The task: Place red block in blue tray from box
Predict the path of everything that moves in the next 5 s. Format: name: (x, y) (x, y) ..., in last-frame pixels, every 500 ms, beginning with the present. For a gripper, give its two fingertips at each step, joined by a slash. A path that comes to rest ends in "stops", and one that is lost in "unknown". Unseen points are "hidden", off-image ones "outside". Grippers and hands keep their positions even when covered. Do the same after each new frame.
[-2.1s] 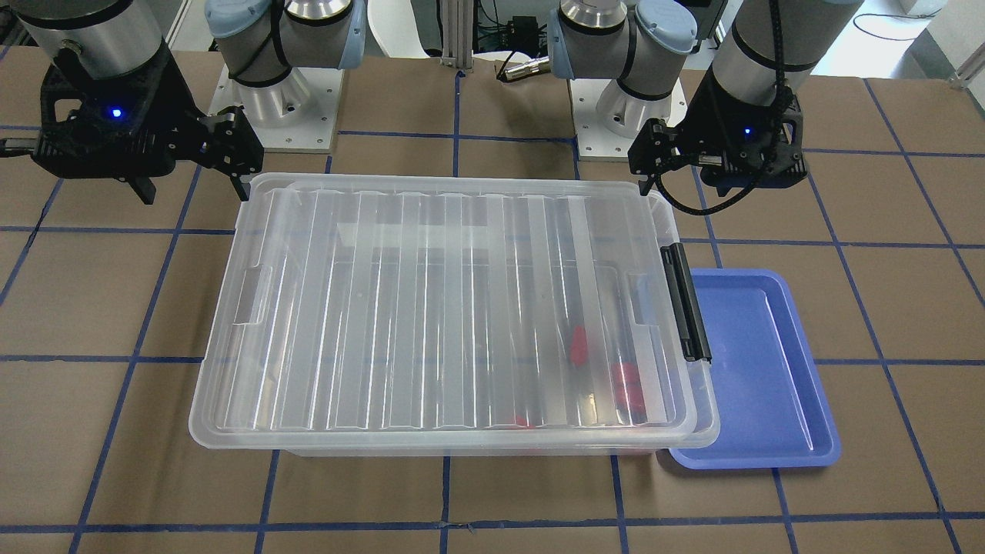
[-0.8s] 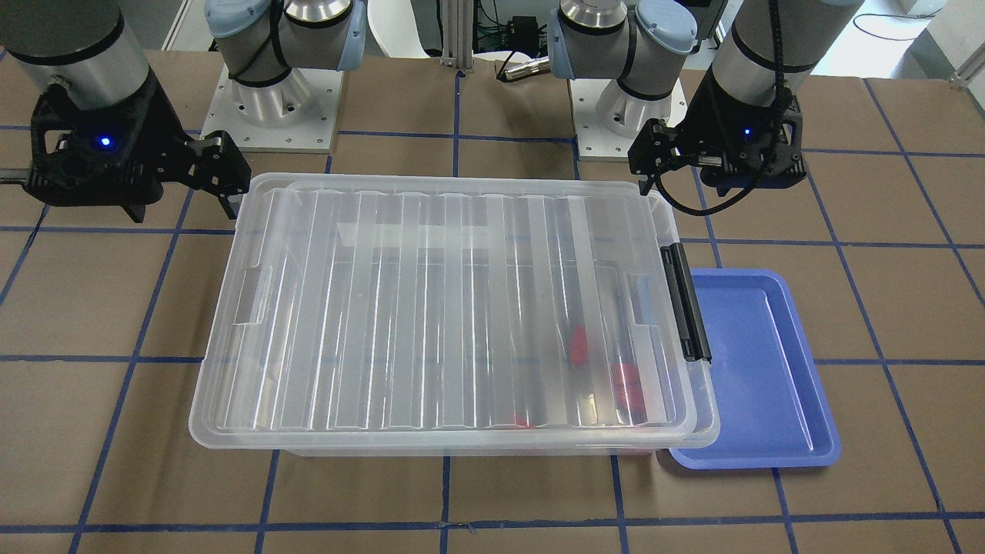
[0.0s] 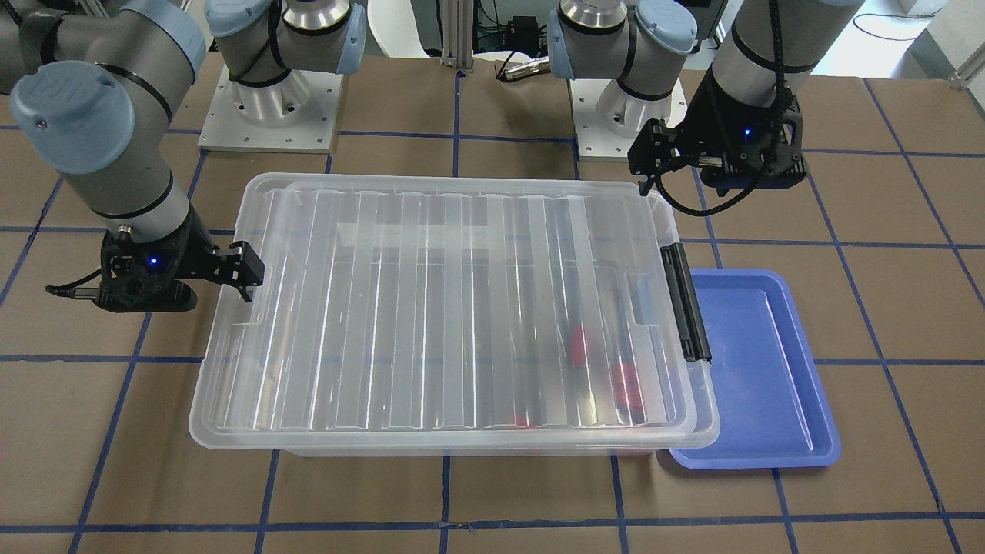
clear plastic box lid: (446, 306) (424, 306) (402, 306) (373, 306) (336, 305) (309, 305) (299, 305) (295, 305) stops
robot's left gripper: (714, 191)/(644, 190) (714, 190)/(644, 190) (715, 190)/(645, 190) (714, 191)/(644, 191) (711, 193)/(641, 193) (710, 199)/(640, 199) (709, 212)/(640, 211) (692, 255)/(625, 248) (664, 295)/(601, 282) (641, 321)/(585, 305) (622, 332)/(580, 319)
robot's right gripper: (247, 294)/(177, 296) (242, 303)/(171, 304) (200, 306)/(128, 308) (158, 305)/(85, 307) (117, 300)/(43, 300) (90, 295)/(17, 294) (68, 291)/outside (59, 280)/outside (57, 199)/outside (169, 193)/(86, 186) (242, 198)/(161, 191)

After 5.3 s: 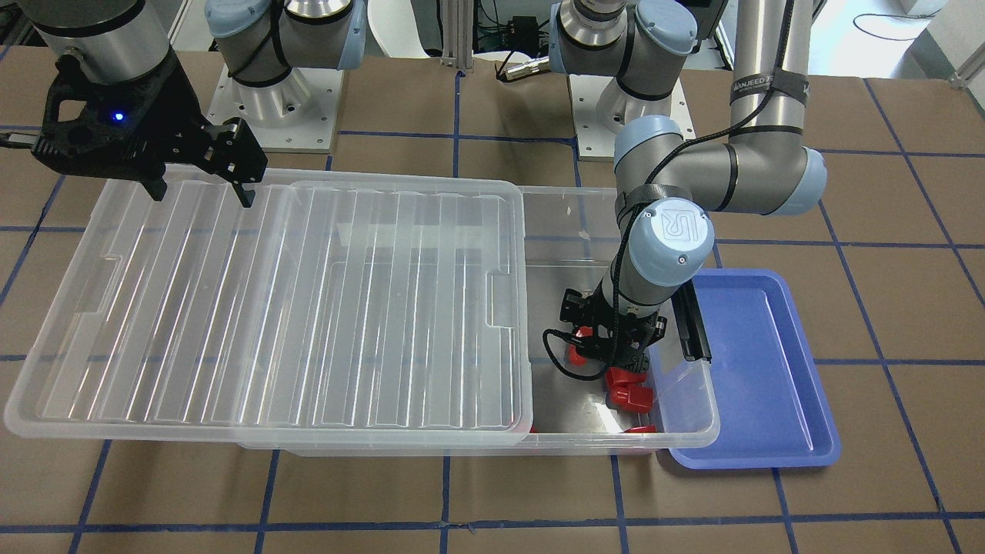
red block: (580, 343) (580, 343) (580, 343) (580, 343) (643, 329) (709, 314) (757, 327) (777, 347) (754, 356) (737, 357) (735, 358)
robot's left gripper: (617, 341)/(576, 328) (608, 345)/(568, 332) (603, 348)/(566, 335) (588, 347)/(569, 341) (606, 326)/(585, 319) (697, 297)/(671, 292) (802, 311)/(779, 310) (778, 342)/(758, 342) (756, 346)/(737, 347) (741, 346)/(724, 346) (741, 350)/(723, 350)
robot's right gripper: (246, 202)/(166, 195) (246, 207)/(165, 201) (246, 206)/(164, 200) (245, 206)/(164, 200) (244, 206)/(163, 200) (222, 208)/(138, 203) (117, 195)/(27, 191) (12, 177)/outside outside (27, 243)/outside (55, 267)/outside

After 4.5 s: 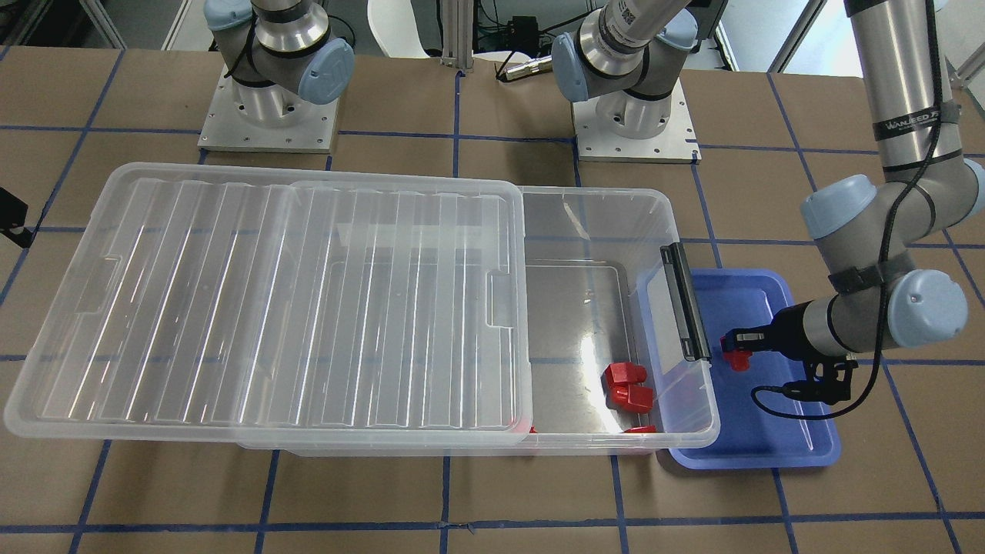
clear plastic box lid: (291, 305) (295, 305) (301, 305) (339, 308) (400, 308) (437, 308) (459, 309) stops
robot's left gripper: (742, 346)/(724, 346) (741, 350)/(723, 350) (760, 350)/(717, 351) (795, 330)/(743, 330) (829, 274)/(766, 272) (751, 205)/(679, 204) (710, 185)/(642, 190) (700, 178)/(633, 181) (700, 184)/(632, 181) (710, 183)/(641, 181) (711, 184)/(642, 182)
robot's right gripper: (22, 238)/outside (53, 266)/outside (75, 273)/(10, 277) (110, 281)/(45, 285) (168, 296)/(102, 296) (209, 303)/(143, 303) (232, 301)/(165, 304) (219, 304)/(146, 307) (187, 250)/(104, 251) (202, 195)/(116, 194) (264, 193)/(179, 191)

